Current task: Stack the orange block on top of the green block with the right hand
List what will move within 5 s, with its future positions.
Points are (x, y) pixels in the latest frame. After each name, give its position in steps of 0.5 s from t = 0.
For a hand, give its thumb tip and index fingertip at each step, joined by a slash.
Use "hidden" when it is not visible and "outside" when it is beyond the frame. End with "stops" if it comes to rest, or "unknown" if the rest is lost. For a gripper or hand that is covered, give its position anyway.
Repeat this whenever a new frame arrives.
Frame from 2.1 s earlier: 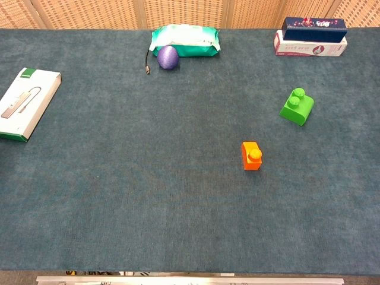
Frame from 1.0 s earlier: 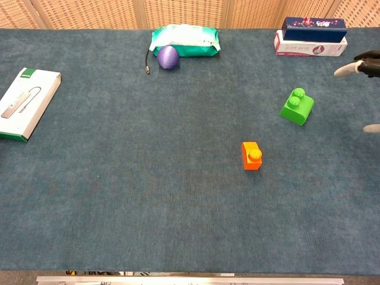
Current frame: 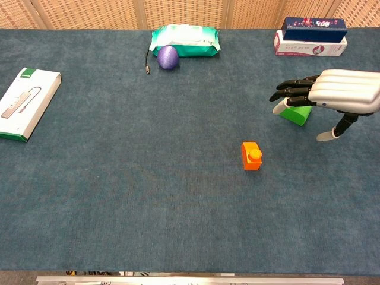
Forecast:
orange block: (252, 156) (252, 156) (252, 156) (252, 156) (252, 156) (252, 156) (253, 156) (256, 151) (261, 130) (274, 107) (289, 94)
right robot hand: (318, 138)/(274, 113) (294, 142)/(252, 124) (281, 148)/(238, 135) (276, 152)/(233, 142) (270, 155)/(227, 146) (267, 157)/(228, 150) (265, 155)/(237, 151) (266, 150)/(248, 146) (271, 129)/(254, 123) (286, 108)/(268, 99) (300, 97)/(284, 85)

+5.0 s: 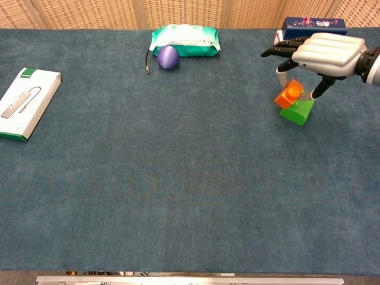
orange block: (289, 94) (294, 92) (295, 95) (298, 99) (302, 95) (303, 93) (302, 92) (300, 92) stops
right robot hand: (300, 97)/(284, 85) (303, 95)/(292, 83) (305, 97)/(293, 86) (309, 100)/(295, 90) (312, 96)/(298, 87) (313, 94)/(299, 85) (312, 92)/(298, 83) (310, 92)/(295, 83) (308, 92)/(293, 84) stops

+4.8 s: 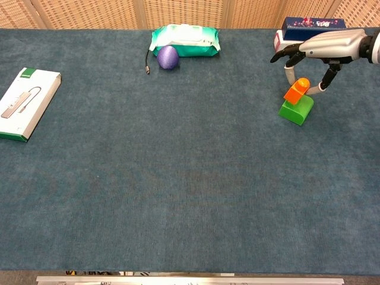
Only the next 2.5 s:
orange block: (297, 91) (297, 93) (298, 96) (300, 98) stops
right robot hand: (306, 92)/(292, 84) (307, 93)/(292, 86) (308, 96)/(294, 88) (309, 99)/(294, 91) (316, 102)/(281, 79) (326, 89)/(284, 54)

